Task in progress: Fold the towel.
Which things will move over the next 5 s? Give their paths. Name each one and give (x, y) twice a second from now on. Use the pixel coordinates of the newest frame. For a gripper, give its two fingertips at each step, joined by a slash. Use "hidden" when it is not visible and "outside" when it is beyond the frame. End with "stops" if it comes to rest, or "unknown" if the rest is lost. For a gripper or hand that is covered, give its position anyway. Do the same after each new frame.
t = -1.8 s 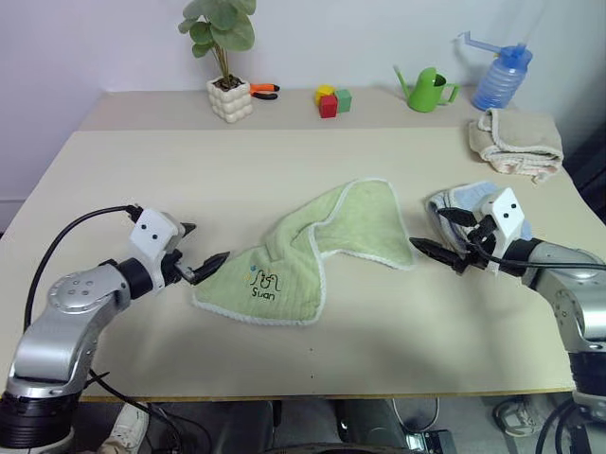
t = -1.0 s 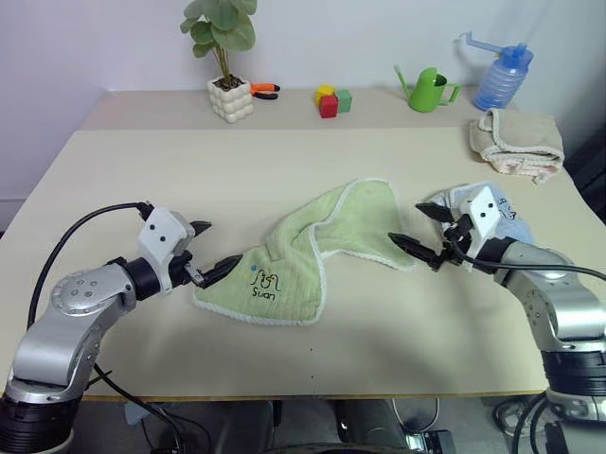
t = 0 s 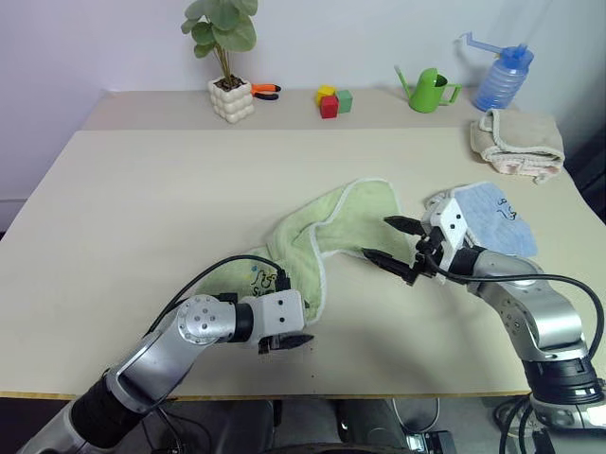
green towel: (308, 252) (318, 233) (320, 231) (309, 229) (295, 226) (302, 232) (314, 240) (325, 248) (327, 265) (331, 266) (335, 267)
left gripper: (310, 305)/(314, 337) (259, 248)/(265, 258) (248, 233)/(256, 238) (231, 212)/(239, 214) (210, 186)/(218, 185) (214, 199)/(222, 199) (215, 218)/(223, 220) (216, 237)/(224, 240) (214, 234)/(223, 237) (220, 234)/(229, 237) (225, 234)/(235, 236)
right gripper: (383, 219)/(361, 249) (398, 225)/(377, 258) (398, 238)/(377, 274) (396, 238)/(376, 274) (396, 235)/(374, 270) (398, 228)/(381, 254) (400, 226)/(390, 241) (402, 224)/(400, 228) (405, 246)/(400, 250) (408, 244)/(403, 246) (411, 241)/(406, 242)

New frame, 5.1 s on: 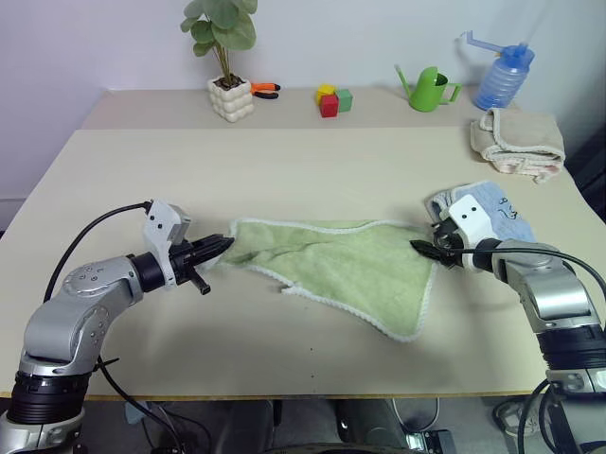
green towel: (335, 267) (328, 233) (321, 200) (313, 180) (298, 232) (295, 250) (296, 247) (294, 247) (294, 247) (294, 247) (307, 246)
left gripper: (225, 236)/(235, 238) (215, 191)/(224, 194) (205, 147)/(212, 149) (178, 141)/(186, 143) (163, 219)/(172, 221) (171, 238)/(179, 240) (173, 224)/(194, 228) (172, 212)/(200, 217) (250, 226)/(274, 248) (276, 235)/(298, 260) (285, 239)/(307, 265)
right gripper: (414, 240)/(409, 241) (427, 196)/(423, 199) (440, 153)/(437, 156) (450, 145)/(446, 150) (432, 214)/(427, 221) (415, 232)/(409, 239) (421, 215)/(403, 234) (445, 225)/(416, 245) (414, 286)/(388, 296) (415, 261)/(404, 266) (416, 232)/(412, 235)

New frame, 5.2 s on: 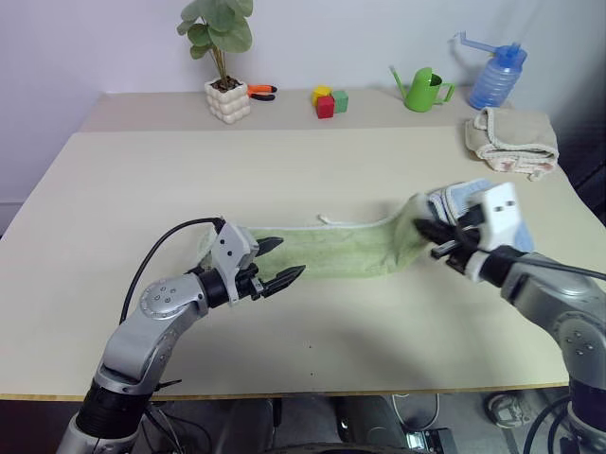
green towel: (315, 246) (289, 250) (289, 250) (289, 250) (289, 250) (288, 249) (268, 243) (244, 239) (272, 243) (276, 247) (276, 247)
left gripper: (284, 239)/(306, 266) (282, 238)/(305, 264) (270, 245)/(294, 268) (256, 253)/(281, 272) (230, 272)/(261, 279) (214, 268)/(234, 261) (183, 240)/(190, 238) (174, 229)/(180, 229) (274, 242)/(280, 249) (281, 265)/(288, 271) (254, 256)/(261, 261)
right gripper: (418, 219)/(413, 222) (337, 252)/(332, 255) (342, 249)/(334, 259) (347, 239)/(342, 246) (337, 219)/(324, 244) (322, 223)/(305, 266) (320, 235)/(304, 277) (326, 236)/(309, 278) (343, 231)/(323, 268) (350, 234)/(333, 264) (349, 228)/(345, 237)

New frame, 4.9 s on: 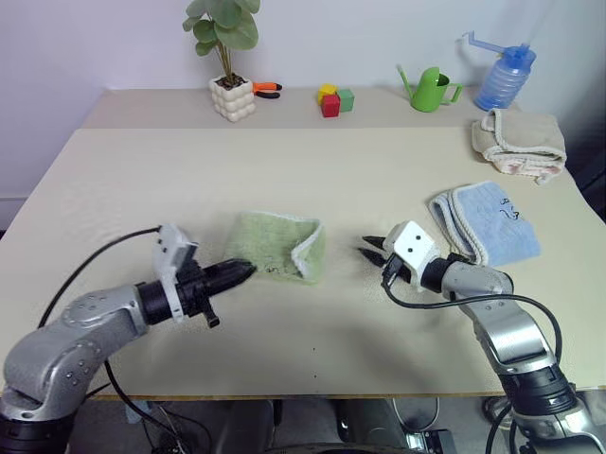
green towel: (276, 247) (276, 247) (275, 248) (275, 249) (274, 251) (273, 253) (272, 251) (280, 251) (292, 240) (183, 232) (117, 230)
left gripper: (250, 262)/(257, 268) (271, 232)/(276, 235) (275, 241)/(281, 244) (270, 240)/(276, 243) (266, 239)/(272, 241) (265, 247)/(272, 249) (207, 209)/(241, 208) (261, 243)/(269, 243) (273, 241)/(279, 242) (171, 240)/(178, 240) (104, 231)/(118, 230)
right gripper: (362, 237)/(357, 248) (300, 191)/(297, 195) (309, 205)/(300, 219) (334, 198)/(316, 225) (319, 216)/(302, 243) (294, 257)/(291, 261) (324, 218)/(306, 257) (327, 233)/(311, 278) (334, 234)/(316, 277) (335, 233)/(318, 277) (341, 230)/(323, 273)

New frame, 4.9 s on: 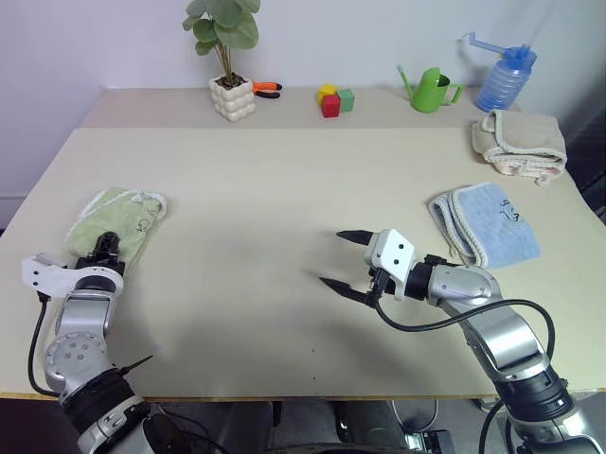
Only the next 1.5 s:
left gripper: (107, 234)/(115, 234) (94, 222)/(131, 217) (150, 220)/(194, 226) (189, 221)/(230, 237)
right gripper: (335, 234)/(318, 277) (365, 217)/(343, 254) (395, 215)/(369, 247) (405, 219)/(379, 248)

